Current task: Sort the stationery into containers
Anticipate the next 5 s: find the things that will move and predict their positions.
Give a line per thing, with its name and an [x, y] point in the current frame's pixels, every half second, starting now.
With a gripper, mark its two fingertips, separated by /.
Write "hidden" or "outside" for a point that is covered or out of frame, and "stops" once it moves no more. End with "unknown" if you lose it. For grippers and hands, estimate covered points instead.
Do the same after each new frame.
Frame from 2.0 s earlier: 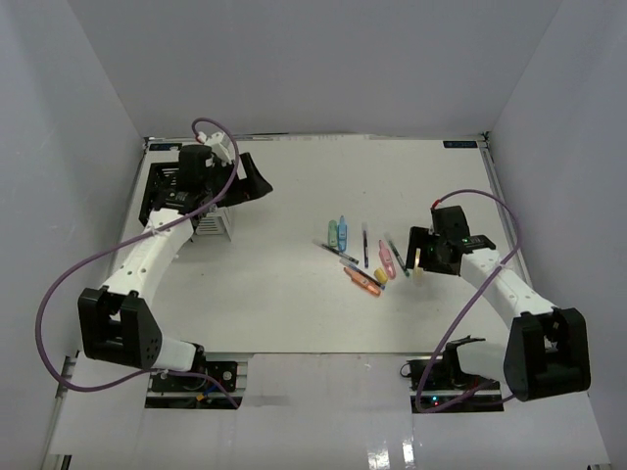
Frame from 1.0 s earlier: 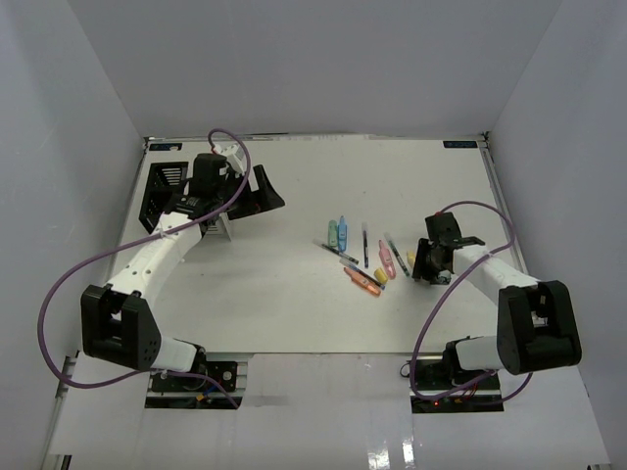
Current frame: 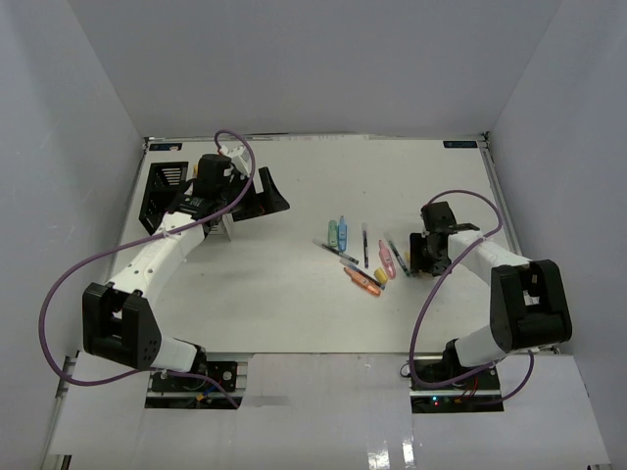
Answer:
yellow highlighter: [413, 265] [421, 263] [419, 255] [383, 241] [353, 228] [345, 225] [340, 223] [338, 221] [332, 220] [310, 234] [294, 244]
robot's left gripper: [263, 211]/[288, 206] [266, 212]/[290, 207] [297, 233]/[323, 230] [303, 232]/[326, 228] [325, 219]/[337, 216] [335, 223]/[343, 221] [337, 222]/[346, 220] [341, 224]/[344, 223] [336, 221]/[339, 221] [296, 231]/[299, 232] [295, 244]/[298, 245]
robot's right gripper: [414, 273]/[433, 274] [418, 274]/[426, 274] [418, 260]/[426, 260] [378, 258]/[385, 257] [344, 239]/[351, 239] [338, 237]/[345, 237] [336, 236]/[343, 235] [336, 234]/[343, 234] [330, 240]/[354, 238] [363, 268]/[382, 265] [375, 281]/[391, 278]

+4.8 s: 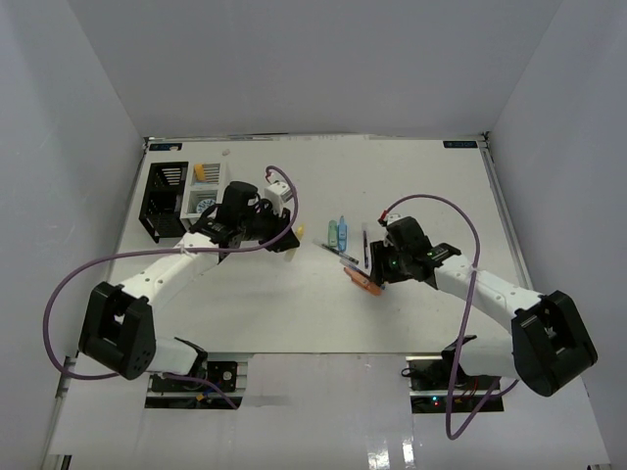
yellow highlighter: [295, 243] [294, 246] [295, 247] [297, 249] [302, 248] [308, 247] [313, 251] [318, 256] [320, 259] [306, 271] [299, 275]
yellow highlighter cap: hidden hidden [379, 275] [378, 272] [374, 258] [370, 240] [360, 243] [349, 247] [345, 250] [362, 261] [371, 266]
robot's left gripper: [296, 241]/[299, 243] [296, 244]/[298, 246] [298, 246]/[300, 248] [299, 248]/[301, 250] [300, 251]/[302, 252] [311, 246]/[312, 249] [320, 251]/[321, 254] [322, 256]/[322, 259] [323, 258]/[323, 261] [305, 277]/[306, 280] [300, 276]/[301, 279]
robot's right gripper: [371, 277]/[386, 275] [378, 283]/[391, 281] [380, 282]/[391, 280] [378, 277]/[387, 276] [380, 276]/[385, 275] [373, 246]/[378, 243] [362, 246]/[364, 242] [353, 251]/[355, 247] [352, 253]/[354, 249] [367, 273]/[370, 270] [373, 270]/[378, 267]

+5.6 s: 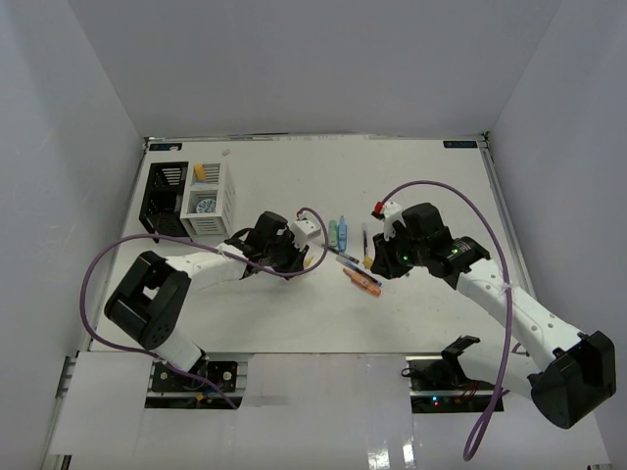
yellow highlighter: [301, 267] [299, 268] [298, 268] [305, 261] [318, 250] [321, 252] [321, 257] [320, 259] [318, 261] [317, 265] [316, 271]
yellow highlighter cap: [369, 263] [370, 264] [370, 265] [365, 258] [358, 248] [353, 249] [348, 253] [347, 254] [347, 254] [349, 257] [354, 261]
robot's left gripper: [300, 268]/[302, 270] [298, 267]/[302, 270] [294, 267]/[299, 271] [294, 273]/[296, 276] [320, 245]/[321, 250] [319, 256]/[319, 260] [323, 257]/[323, 261] [322, 258]/[322, 262] [320, 261]/[321, 265] [320, 262]/[320, 266] [316, 270]/[316, 274]
robot's right gripper: [372, 269]/[377, 266] [373, 273]/[377, 270] [373, 272]/[377, 269] [372, 270]/[376, 267] [363, 251]/[366, 247] [358, 253]/[361, 249] [353, 256]/[356, 252] [354, 257]/[356, 253] [353, 258]/[356, 254] [354, 258]/[356, 254] [361, 265]/[363, 260]

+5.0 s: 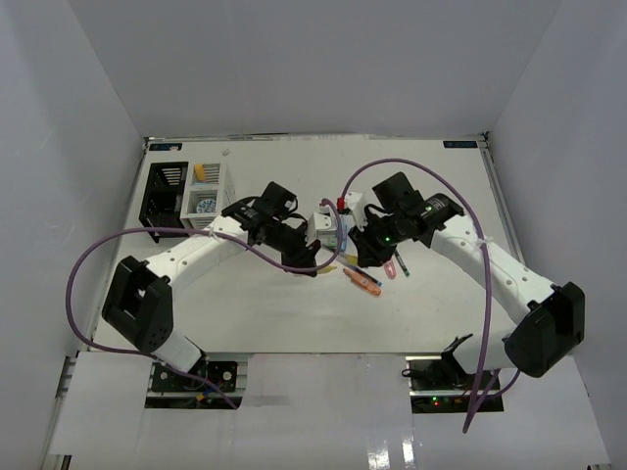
yellow highlighter: [316, 271] [313, 271] [306, 268] [300, 265] [300, 262] [299, 259] [298, 257] [298, 257] hidden hidden hidden
yellow highlighter cap: [353, 260] [360, 265] [363, 270] stops
robot's left gripper: [316, 270]/[317, 274] [315, 269]/[315, 273] [306, 274]/[307, 277] [300, 264]/[303, 266] [298, 259]/[302, 260] [294, 257]/[301, 261] [290, 258]/[298, 261] [291, 259]/[297, 261] [286, 259]/[299, 262] [280, 263]/[296, 265] [281, 264]/[297, 266]
robot's right gripper: [359, 264]/[362, 259] [366, 272]/[370, 268] stops

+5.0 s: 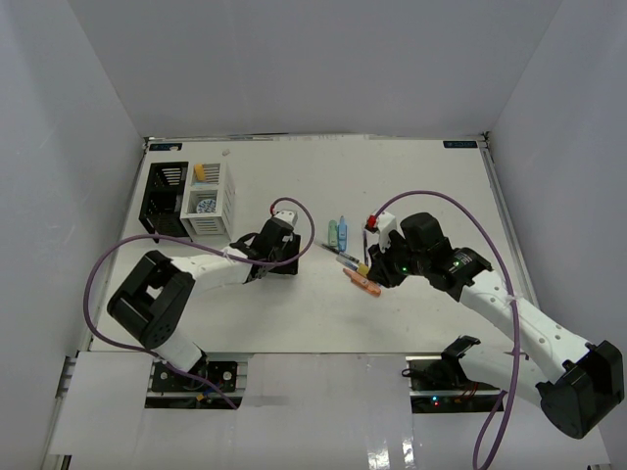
yellow highlighter cap: [363, 270] [363, 270] [363, 270] [365, 269] [364, 262] [360, 245] [357, 246] [356, 251] [352, 244] [346, 233] [345, 234]
robot's left gripper: [281, 264]/[297, 266] [282, 266]/[297, 268] [285, 268]/[298, 271] [288, 269]/[296, 271] [299, 256]/[305, 261] [311, 238]/[315, 246] [315, 235]/[318, 244] [313, 230]/[316, 239] stops
robot's right gripper: [368, 275]/[371, 271] [368, 275]/[371, 271] [368, 275]/[371, 271] [369, 278]/[373, 274] [368, 261]/[372, 257] [365, 246]/[368, 242] [363, 251]/[366, 247] [363, 257]/[366, 253] [359, 252]/[362, 249] [353, 237]/[357, 234] [351, 238]/[355, 235]

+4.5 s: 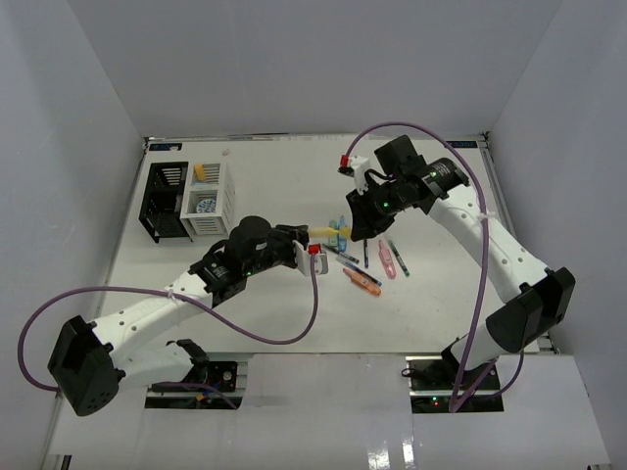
yellow highlighter: [319, 232] [320, 233] [322, 234] [324, 238] [326, 242] [327, 244] [330, 247] [334, 251] [337, 253] stops
yellow highlighter cap: [346, 232] [345, 234] [344, 235] [344, 239] [344, 243] [345, 247] [346, 251] [350, 256] [352, 258] stops
robot's left gripper: [308, 228]/[309, 237] [310, 229]/[311, 238] [312, 230]/[312, 239] [313, 234]/[313, 243] [316, 236]/[315, 245] [319, 238]/[318, 247] [323, 242]/[322, 251] [328, 248]/[327, 257] [331, 248]/[330, 257] stops
robot's right gripper: [353, 237]/[356, 234] [351, 238]/[355, 235] [351, 239]/[355, 235] [353, 245]/[356, 241] [352, 247]/[355, 243] [352, 249]/[355, 246] [353, 253]/[356, 250] [357, 259]/[360, 256] [358, 260]/[362, 257] stops

